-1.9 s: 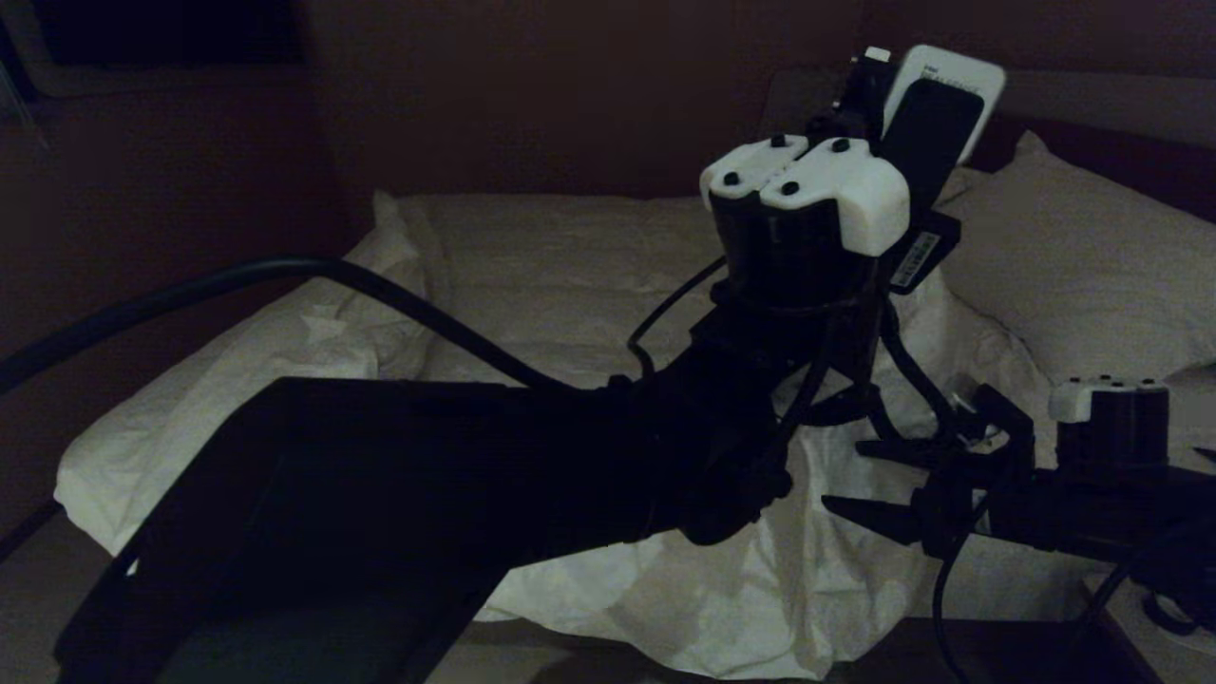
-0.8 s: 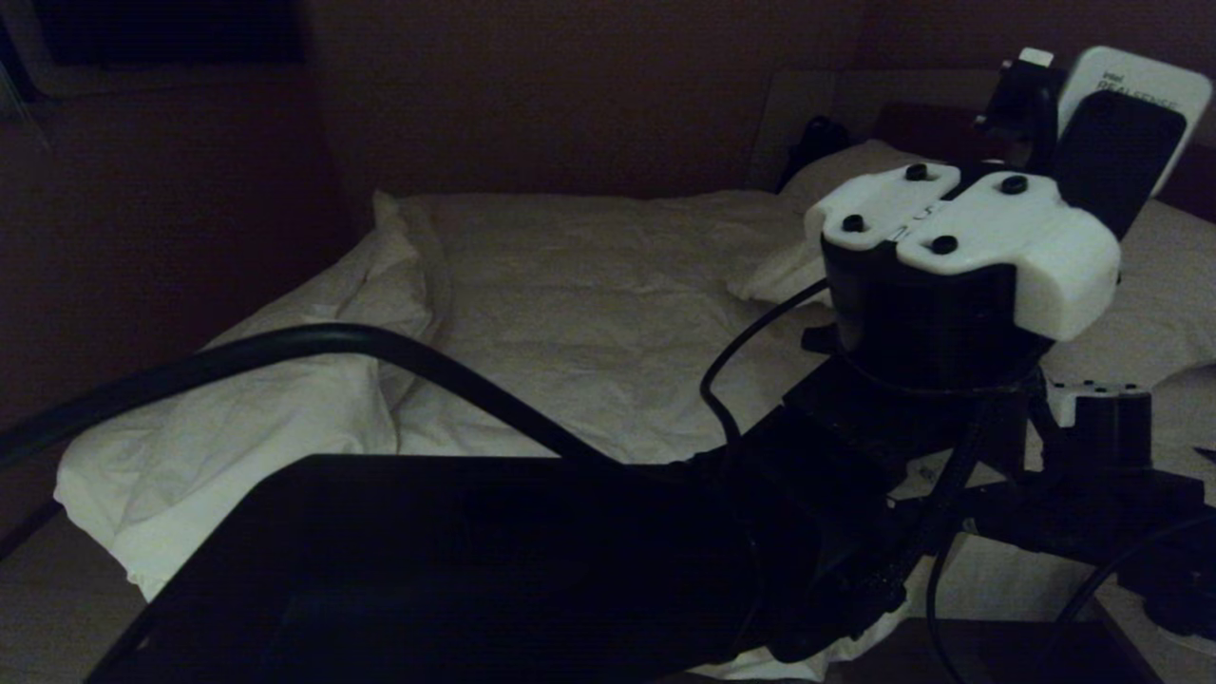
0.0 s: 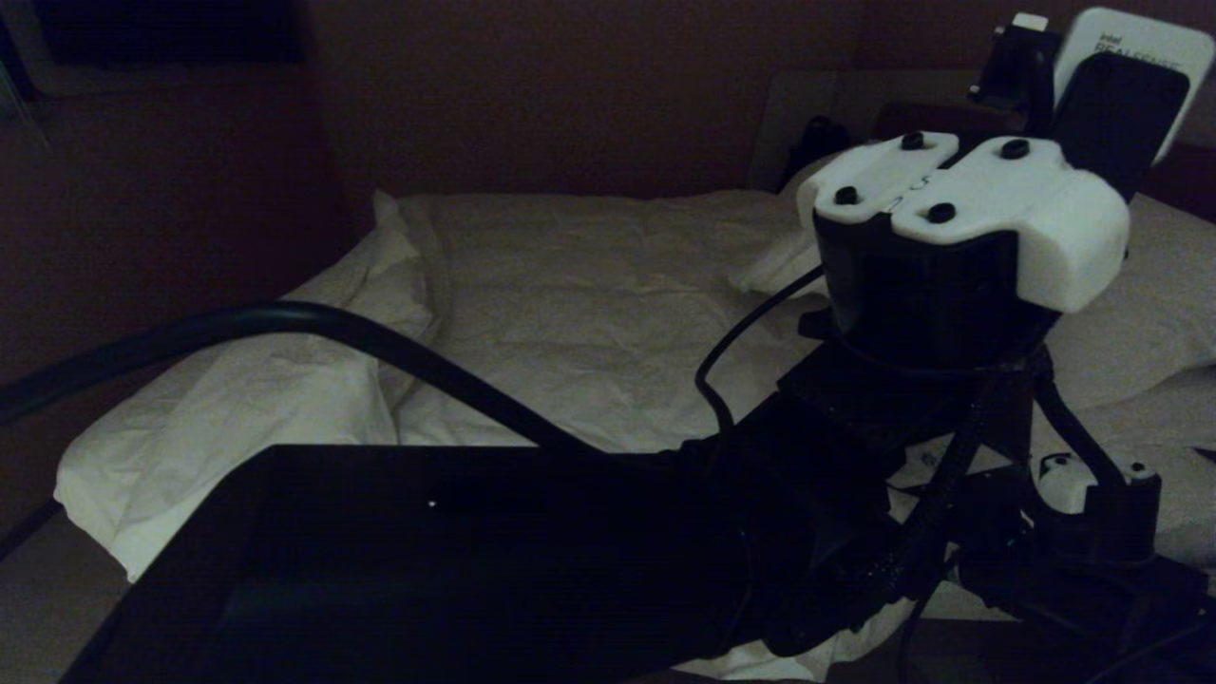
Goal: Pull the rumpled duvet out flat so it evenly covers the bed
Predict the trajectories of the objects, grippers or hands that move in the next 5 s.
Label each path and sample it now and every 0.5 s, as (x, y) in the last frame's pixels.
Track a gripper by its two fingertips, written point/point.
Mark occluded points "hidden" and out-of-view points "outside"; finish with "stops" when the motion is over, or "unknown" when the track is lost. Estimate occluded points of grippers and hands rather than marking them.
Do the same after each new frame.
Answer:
white duvet: (576, 412) (576, 412) (576, 412) (576, 412) (576, 412) (581, 417) (587, 423) (592, 427) (595, 430) stops
robot's left gripper: (1002, 136)/(1007, 137) (1008, 131)/(1014, 133) (1017, 134)/(1023, 135) (1017, 134)/(1023, 135) (1017, 139)/(1022, 140) (948, 192)/(953, 193) (850, 289)/(853, 291) (812, 397)/(815, 398) (803, 495)/(806, 497) (808, 579)/(811, 581) (817, 625)/(820, 627)
robot's right gripper: (817, 526)/(884, 473) (841, 450)/(930, 412) (850, 437)/(943, 404) (871, 431)/(916, 415) (903, 422)/(904, 422) (983, 447)/(983, 447) (1085, 471)/(1086, 471) (1123, 505)/(1123, 505) (1121, 526)/(1121, 526) (1148, 561)/(1149, 561) (1151, 664)/(1151, 664)

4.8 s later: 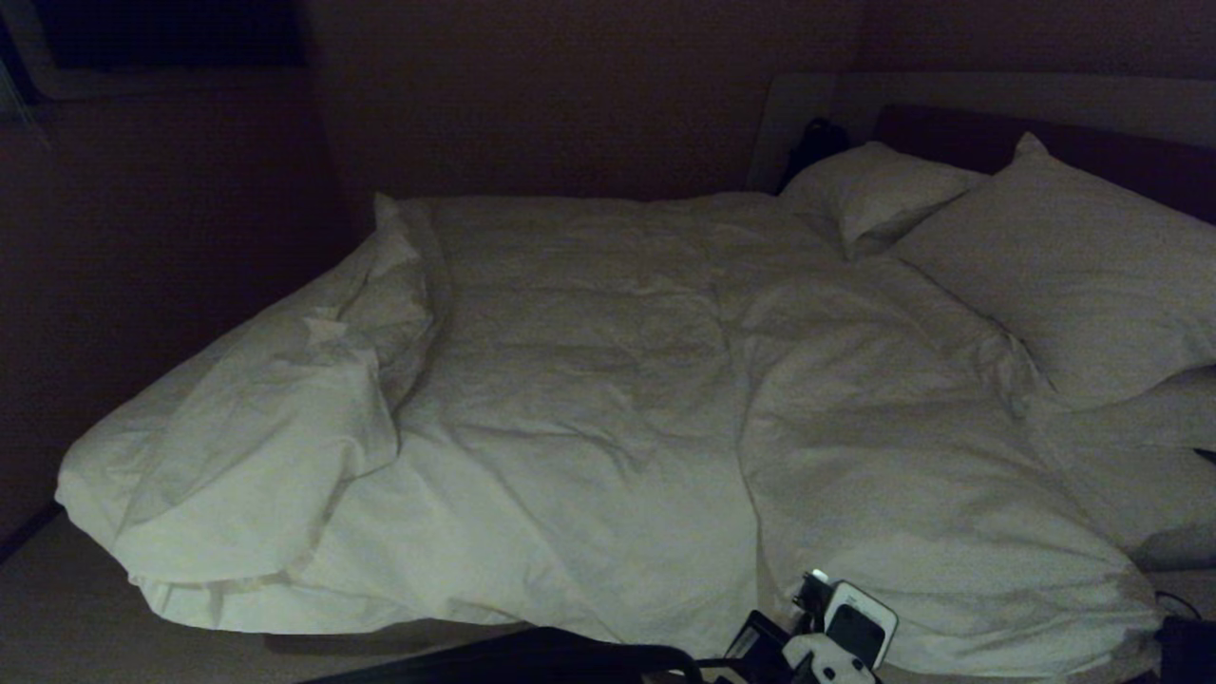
robot's left gripper: (817, 614)/(820, 616) (815, 639)/(828, 648) (810, 644)/outside (782, 549)/(876, 604) (718, 410)/(817, 441) (683, 319)/(753, 339) (514, 290)/(517, 291) (288, 249)/(293, 250) outside/(5, 311) outside outside
robot's right gripper: (1150, 626)/(1150, 626) outside outside (1097, 664)/(1191, 680) (1098, 585)/(1099, 586) (1080, 467)/(1080, 467) (1090, 471)/(1090, 471) (1136, 491)/(1136, 491) outside (1214, 529)/(1214, 528) outside

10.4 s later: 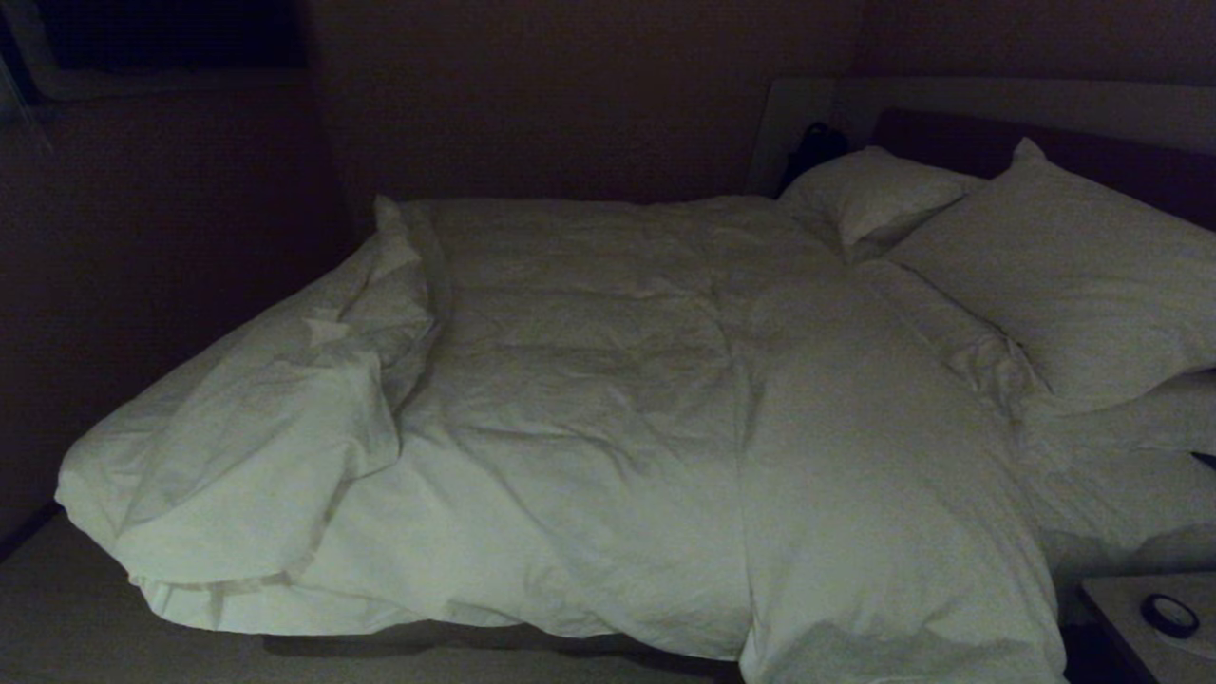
white duvet: (593, 433) (593, 433) (591, 433) (616, 433) (672, 433) (726, 433) (773, 432) (813, 430) (851, 428) (889, 426) (925, 424)

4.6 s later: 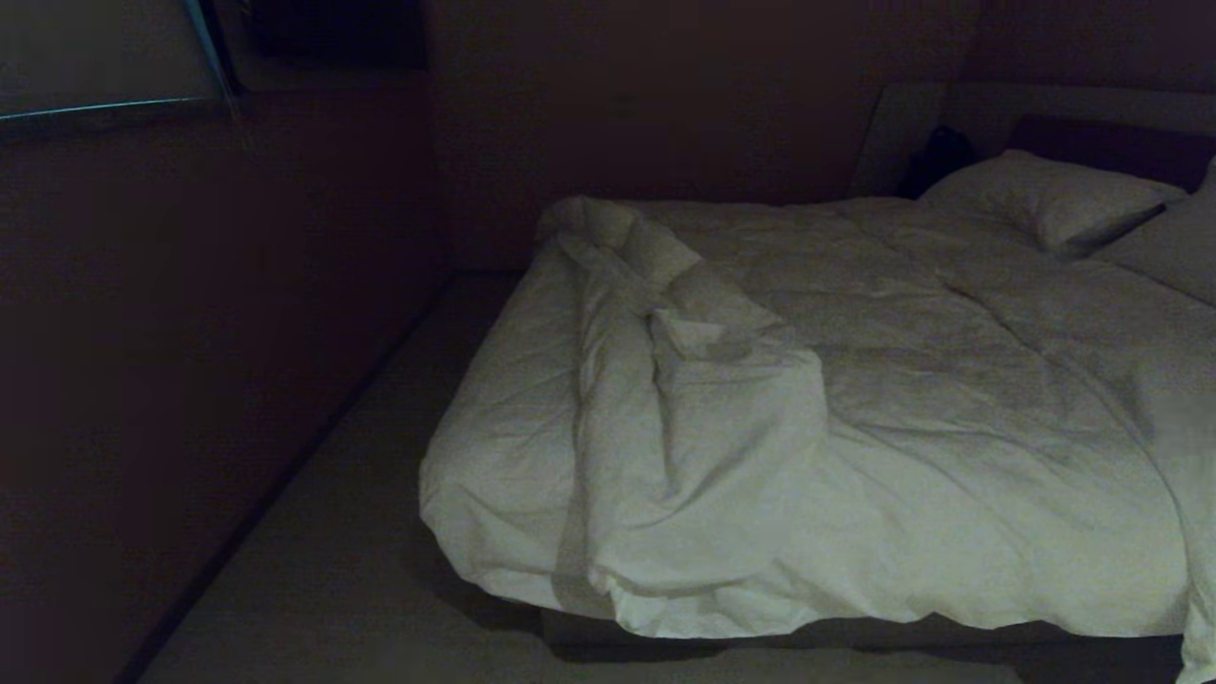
white duvet: (897, 426) (933, 424) (961, 422) (968, 422) (979, 434) (992, 448) stops

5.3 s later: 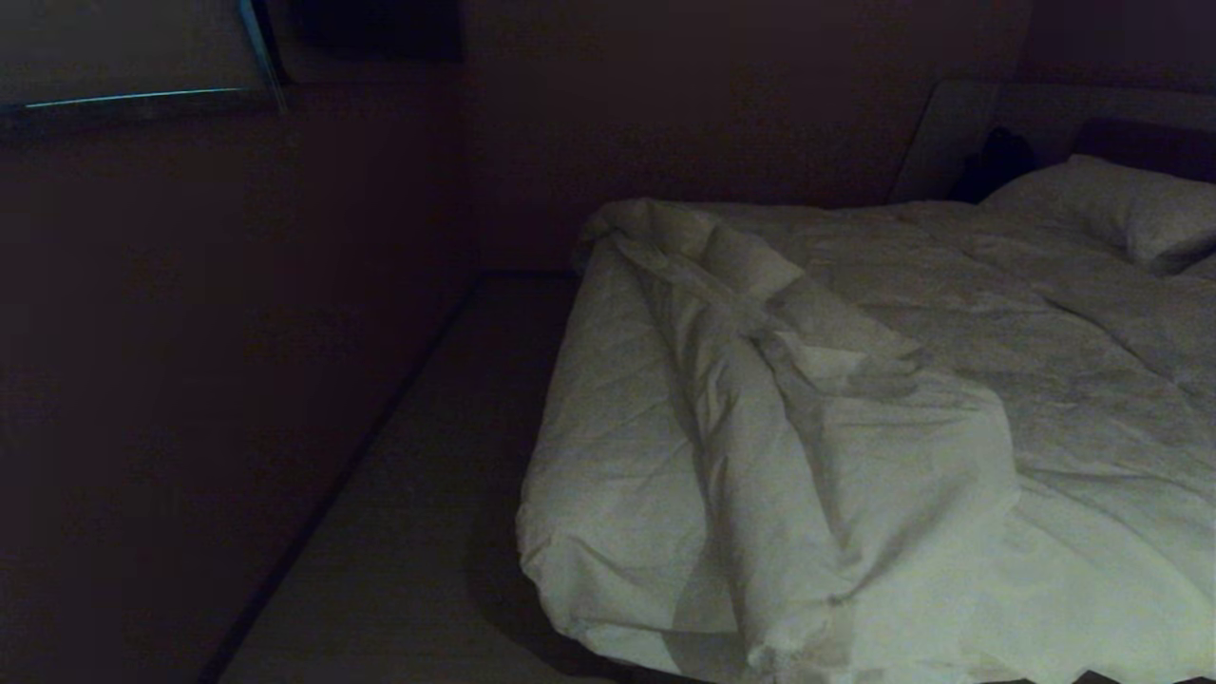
robot's right gripper: outside (1038, 336)/(1038, 336) (971, 321)/(971, 321) (942, 365)/(942, 365) (942, 371)/(965, 385) (952, 356)/(1001, 385) (976, 355)/(1039, 389) (966, 382)/(1031, 415) (951, 393)/(1009, 429) (936, 402)/(989, 437) (900, 415)/(952, 447)

